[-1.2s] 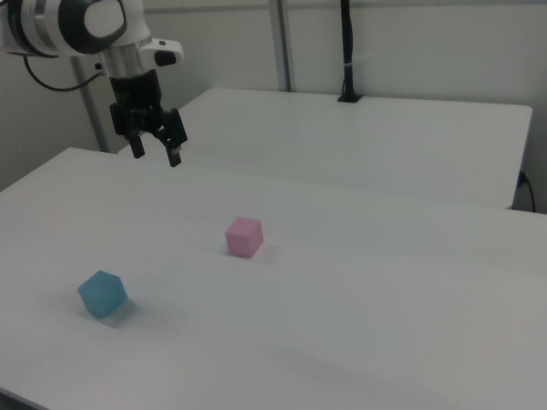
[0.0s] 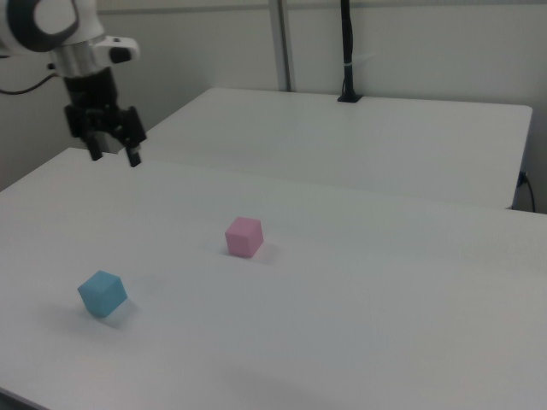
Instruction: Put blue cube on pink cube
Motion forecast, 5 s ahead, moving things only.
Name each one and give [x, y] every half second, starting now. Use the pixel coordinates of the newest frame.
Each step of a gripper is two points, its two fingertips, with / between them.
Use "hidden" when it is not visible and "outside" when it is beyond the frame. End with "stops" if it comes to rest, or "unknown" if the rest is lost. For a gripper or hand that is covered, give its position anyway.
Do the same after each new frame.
blue cube: [103, 294] [103, 294] [103, 294] [103, 294] [103, 294] [103, 294] [93, 252] [84, 208] [109, 178] [186, 169] [221, 187]
gripper: [134, 164]/[99, 159] [91, 186]/[53, 182] [91, 243]/[58, 236] [113, 283]/[82, 274] [113, 287]/[84, 277] [114, 297]/[86, 288] [111, 298]/[92, 291] [97, 230]/[76, 227] [98, 179]/[75, 176] [205, 171]/[181, 168] [236, 188]/[214, 186]

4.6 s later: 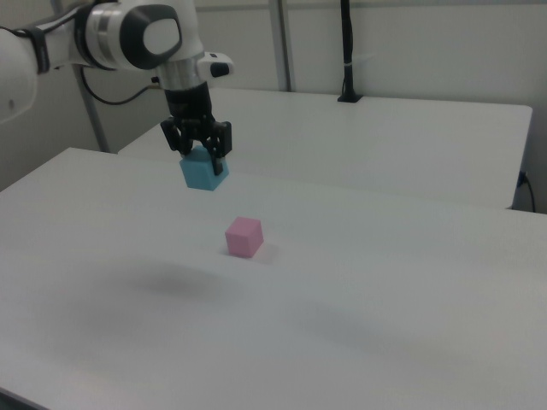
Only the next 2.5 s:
blue cube: [204, 167] [227, 193] [235, 206] [237, 213] stops
gripper: [217, 173]/[194, 170] [241, 198]/[219, 195] [246, 216]/[225, 213] [246, 218]/[226, 215] [250, 218]/[225, 214] [254, 212]/[224, 207]

